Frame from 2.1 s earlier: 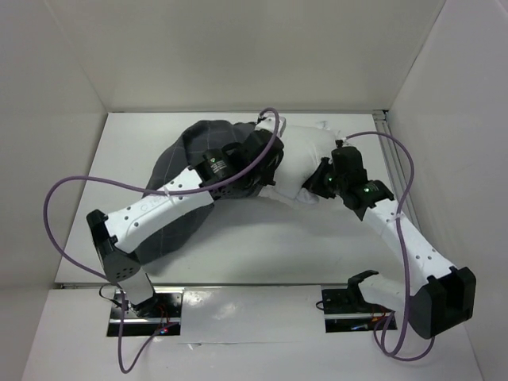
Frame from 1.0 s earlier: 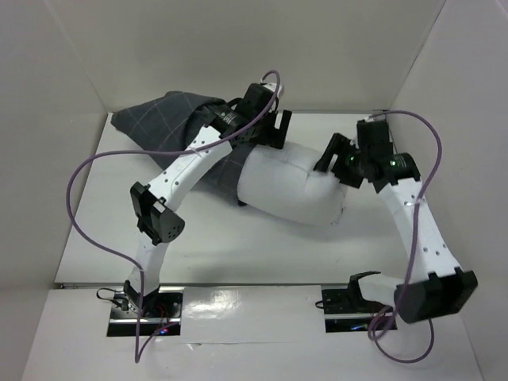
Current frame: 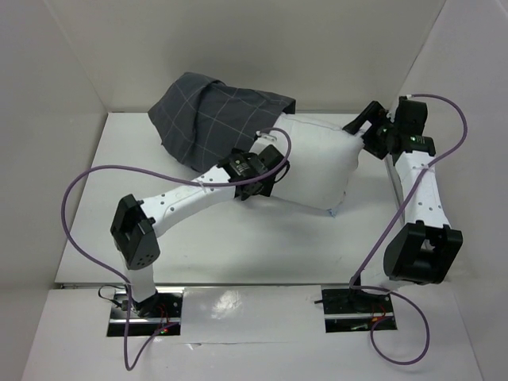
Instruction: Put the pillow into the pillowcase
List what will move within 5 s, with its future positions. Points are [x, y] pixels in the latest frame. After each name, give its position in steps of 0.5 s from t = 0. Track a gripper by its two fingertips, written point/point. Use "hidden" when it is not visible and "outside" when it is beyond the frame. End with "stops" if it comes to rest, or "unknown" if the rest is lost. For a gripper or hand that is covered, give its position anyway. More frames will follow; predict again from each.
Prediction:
white pillow: [279, 154] [283, 148] [286, 141] [284, 146] [260, 177] [253, 198] [253, 200] [254, 200] [258, 199] [263, 192] [268, 186]
dark grey checked pillowcase: [219, 129] [217, 125] [215, 120] [213, 121] [191, 158] [179, 186] [179, 189] [180, 189] [193, 185] [213, 166] [225, 155]
robot's left gripper: [233, 176]/[258, 184] [222, 176]/[236, 178] [233, 161]/[233, 161] [231, 154]/[231, 154] [267, 155]/[267, 155] [252, 176]/[273, 184] [221, 159]/[246, 165] [227, 163]/[227, 163] [257, 161]/[257, 161] [298, 178]/[298, 178] [240, 176]/[269, 185]
robot's right gripper: [345, 129]/[363, 146] [356, 121]/[375, 138] [347, 153]/[367, 169] [322, 163]/[332, 169] [295, 176]/[295, 176] [300, 207]/[302, 208] [301, 200]/[323, 209] [302, 209]/[315, 213] [307, 212]/[307, 212] [310, 217]/[310, 217] [303, 199]/[326, 206]

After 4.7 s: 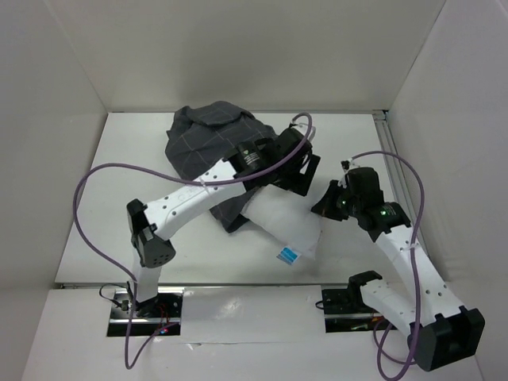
white pillow: [266, 189] [269, 186] [270, 186] [271, 184] [271, 180] [270, 176] [267, 191] [262, 206] [255, 199] [258, 195] [257, 193]
dark grey checked pillowcase: [222, 157] [225, 155] [225, 154] [225, 153] [224, 152] [220, 154] [209, 183] [198, 201] [190, 180] [203, 168] [208, 166]
robot's left gripper: [277, 175]/[304, 186] [215, 205]/[243, 212] [214, 219]/[240, 222] [226, 215]/[226, 215] [246, 211]/[246, 211] [259, 196]/[259, 196] [270, 182]/[270, 182] [279, 201]/[279, 201] [262, 138]/[264, 139] [248, 125]/[272, 128] [239, 170]/[263, 178]
robot's right gripper: [313, 209]/[313, 209] [308, 193]/[333, 200] [312, 206]/[337, 214] [302, 220]/[325, 228] [310, 217]/[310, 217] [311, 210]/[311, 210] [311, 191]/[311, 191] [323, 197]/[323, 197] [303, 173]/[326, 181] [354, 130]/[379, 145] [319, 202]/[340, 214]

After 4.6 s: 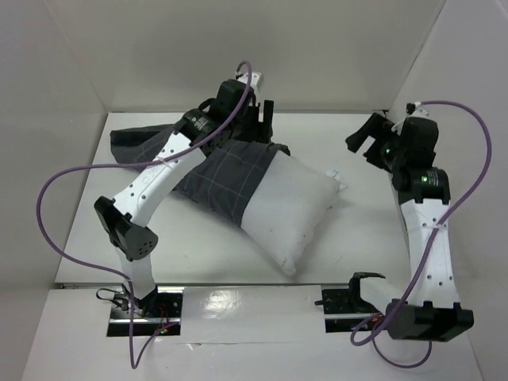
white pillow: [259, 194] [257, 192] [255, 191] [255, 192] [259, 187] [264, 183] [266, 181] [266, 179] [267, 176] [264, 184] [262, 189]
dark grey checked pillowcase: [206, 167] [209, 165] [211, 164] [217, 166] [217, 165] [216, 163] [219, 161] [220, 161] [222, 165] [221, 170] [221, 173]
robot's left gripper: [247, 130]/[272, 134] [239, 170]/[262, 177] [252, 170]/[252, 170] [304, 204]/[304, 204] [249, 179]/[275, 188] [229, 218]/[252, 225] [247, 206]/[247, 206] [256, 207]/[256, 207] [267, 210]/[267, 210] [254, 227]/[276, 236] [256, 249]/[276, 260]
robot's right gripper: [348, 139]/[373, 153] [314, 207]/[333, 219] [290, 216]/[303, 222] [298, 211]/[298, 211] [305, 201]/[305, 201] [315, 192]/[315, 192] [315, 190]/[315, 190] [315, 183]/[315, 183] [321, 180]/[321, 180] [320, 179]/[337, 194] [323, 206]/[344, 220]

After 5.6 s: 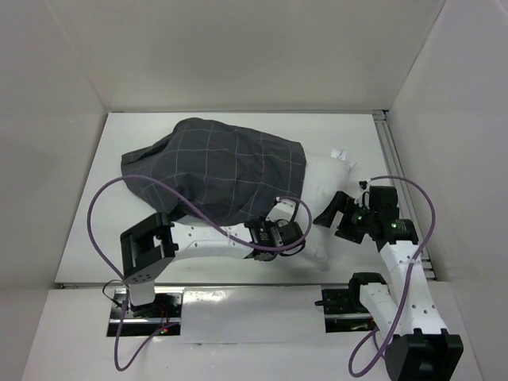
white pillow: [262, 189] [262, 186] [251, 196] [243, 217] [250, 207] [258, 200] [264, 197] [260, 193] [258, 183] [267, 169] [269, 168]
dark grey checked pillowcase: [221, 173] [221, 173] [196, 194] [191, 231] [203, 200] [212, 180] [216, 176] [217, 172] [225, 163] [237, 156] [231, 156]
robot's left gripper: [266, 237]/[266, 237] [282, 230]/[282, 230] [301, 218]/[301, 218] [299, 197]/[299, 197] [320, 165]/[320, 165] [287, 146]/[307, 150] [264, 182]/[287, 191] [263, 189]/[263, 189] [306, 191]/[306, 191] [283, 190]/[308, 200] [234, 237]/[259, 246]
robot's right gripper: [315, 221]/[335, 233] [306, 221]/[306, 221] [306, 195]/[306, 195] [315, 194]/[315, 194] [322, 207]/[322, 207] [336, 173]/[347, 189] [340, 183]/[359, 199] [317, 211]/[334, 223] [286, 208]/[286, 208] [307, 186]/[307, 186] [306, 183]/[306, 183]

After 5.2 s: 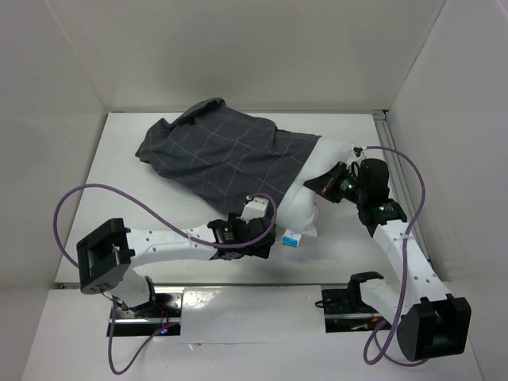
white pillow: [270, 167] [271, 165] [271, 165] [270, 165] [270, 165] [264, 174] [254, 198] [249, 222] [255, 232] [253, 235] [257, 231]
dark grey checked pillowcase: [229, 156] [229, 156] [229, 156] [228, 156] [227, 156] [219, 170] [213, 204] [219, 235] [229, 239] stops
robot's left gripper: [240, 239]/[265, 246] [242, 237]/[264, 238] [251, 232]/[274, 231] [257, 231]/[264, 229] [254, 235]/[254, 235] [272, 230]/[272, 230] [316, 199]/[316, 199] [336, 201]/[336, 201] [304, 170]/[322, 174] [204, 184]/[225, 181] [235, 200]/[235, 200]
robot's right gripper: [306, 183]/[306, 183] [307, 180]/[307, 180] [306, 180]/[306, 180] [306, 180]/[306, 180] [306, 180]/[306, 180] [308, 177]/[308, 177] [313, 166]/[313, 166] [290, 177]/[290, 177] [316, 200]/[316, 200] [314, 211]/[332, 223] [309, 199]/[320, 208]

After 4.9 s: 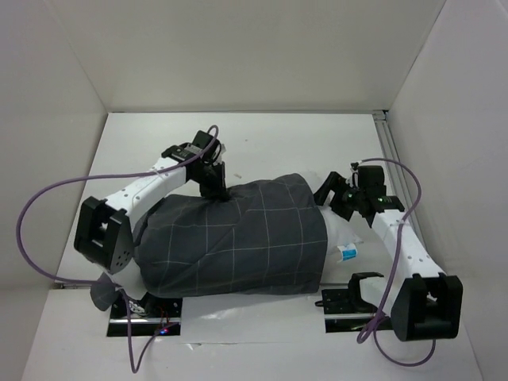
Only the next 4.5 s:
white pillow: [256, 233] [263, 222] [267, 214] [270, 208] [268, 208] [265, 210] [262, 212] [256, 214] [251, 215] [250, 215]
dark grey checked pillowcase: [229, 240] [233, 229] [237, 212] [240, 202] [236, 202] [232, 202] [229, 205] [222, 209] [216, 213] [216, 215]
robot's left gripper: [229, 202]/[229, 202] [259, 164]/[259, 164] [248, 143]/[259, 143] [291, 172]/[303, 175] [298, 179]/[312, 185] [304, 193]/[318, 201] [312, 197]/[312, 197] [323, 189]/[323, 189] [323, 188]/[323, 188] [308, 174]/[321, 177]
robot's right gripper: [308, 200]/[324, 212] [324, 201]/[324, 201] [329, 203]/[345, 210] [339, 178]/[356, 193] [338, 187]/[338, 187] [333, 190]/[333, 190] [333, 192]/[333, 192] [325, 194]/[325, 194] [302, 190]/[302, 190] [309, 183]/[316, 193]

